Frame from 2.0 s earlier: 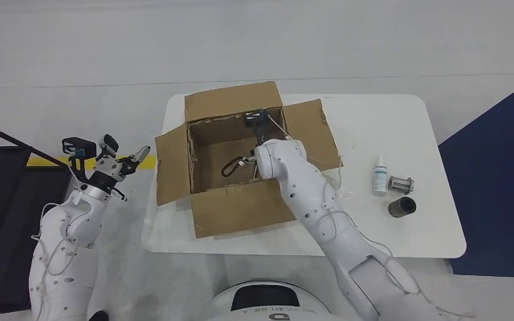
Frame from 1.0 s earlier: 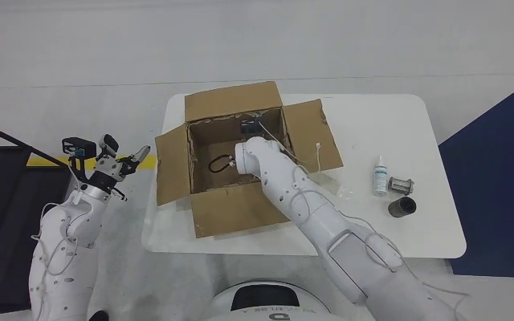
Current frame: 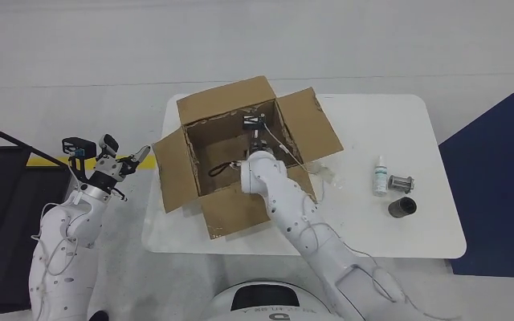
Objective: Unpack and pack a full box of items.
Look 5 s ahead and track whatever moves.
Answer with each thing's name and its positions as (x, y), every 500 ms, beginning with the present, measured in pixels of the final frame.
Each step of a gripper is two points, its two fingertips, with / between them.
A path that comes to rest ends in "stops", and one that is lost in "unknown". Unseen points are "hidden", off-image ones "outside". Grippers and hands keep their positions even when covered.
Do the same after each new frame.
long metal rod: (255, 147) (267, 135) (310, 135) (348, 149) (358, 171) (352, 180) (347, 182) (346, 187) (342, 188) (340, 184) (341, 188)
robot's right gripper: (256, 145)/(258, 145) (266, 133)/(267, 133) (305, 130)/(307, 130) (363, 151)/(364, 151) (363, 167)/(363, 167) (353, 174)/(354, 174) (349, 175)/(350, 176) (352, 181)/(353, 181) (349, 181)/(353, 184) (345, 167)/(361, 179) (339, 160)/(370, 183)

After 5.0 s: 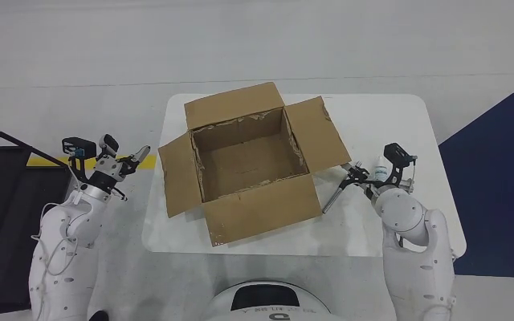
long metal rod: (341, 188) (341, 188) (341, 188) (341, 188) (341, 188) (341, 188) (341, 187) (340, 187) (341, 186) (353, 180) (365, 174)
robot's right gripper: (340, 160)/(370, 183) (339, 160)/(370, 183) (337, 166)/(371, 187) (337, 177)/(356, 186) (341, 179)/(353, 184) (351, 182)/(352, 182) (344, 178)/(350, 181) (335, 176)/(351, 183) (342, 178)/(345, 179) (354, 176)/(354, 177) (366, 168)/(367, 168)

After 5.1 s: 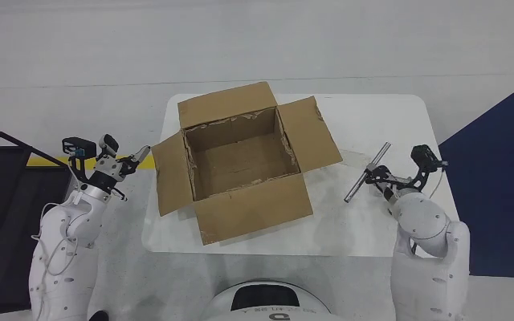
long metal rod: (368, 173) (381, 173) (385, 171) (349, 160) (303, 140) (302, 140) (279, 147) (259, 152) (255, 156) (255, 160) (255, 160)
robot's right gripper: (372, 166)/(373, 167) (379, 164)/(379, 164) (392, 164)/(392, 164) (350, 151)/(350, 152) (306, 130)/(306, 130) (300, 133)/(301, 133) (256, 142)/(257, 142) (262, 142)/(263, 143) (258, 143)/(258, 144) (245, 137)/(257, 142) (308, 147)/(326, 156)

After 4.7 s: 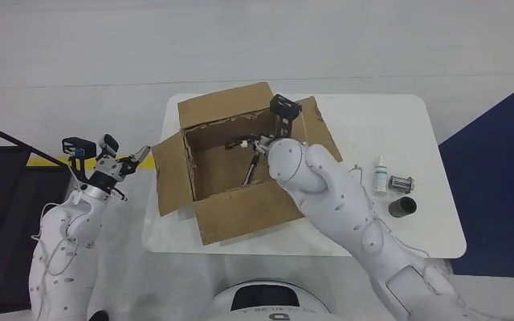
dark hollow cylinder: (402, 207) (402, 207) hidden (403, 207) (404, 207) (406, 207) (406, 207) (406, 208) (408, 208) (402, 189) (381, 179)
robot's right gripper: (251, 135)/(263, 140) (330, 150)/(354, 169) (328, 148)/(363, 175) (406, 184)/(436, 223) (410, 197)/(433, 227) (416, 203)/(433, 226) (416, 206)/(430, 225) (410, 205)/(423, 220) (416, 213)/(416, 213) (407, 194)/(407, 194) (386, 182)/(386, 182)

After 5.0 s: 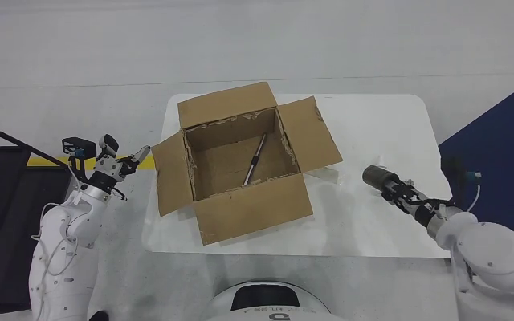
dark hollow cylinder: (381, 179) (306, 156) (282, 153) hidden hidden hidden (268, 166) stops
robot's right gripper: (386, 182)/(386, 182) (314, 155)/(314, 155) (267, 148)/(267, 148) (272, 147)/(272, 147) (273, 160)/(273, 159) (264, 162)/(272, 159) (258, 154)/(272, 150) (323, 149)/(350, 155) (383, 165)/(422, 198) (381, 168)/(418, 202) (401, 168)/(425, 209)

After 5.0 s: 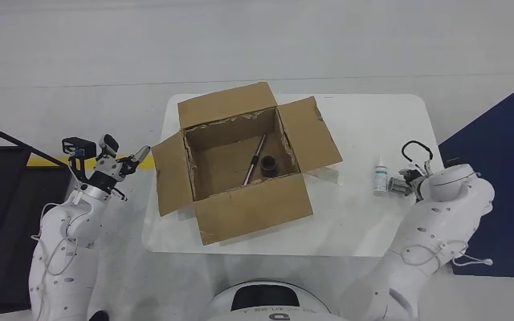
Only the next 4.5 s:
grey metal spool-shaped part: (401, 185) (401, 185) (402, 185) (406, 174) (385, 160) (381, 151) (292, 133) (239, 144) (228, 156) hidden
robot's right gripper: (401, 168)/(425, 209) (402, 168)/(420, 206) (405, 181)/(414, 199) (417, 173)/(422, 191) (386, 147)/(388, 163) (383, 137)/(384, 152) (290, 111)/(303, 119) (221, 139)/(240, 139) (223, 147)/(242, 147) (225, 149)/(242, 148)

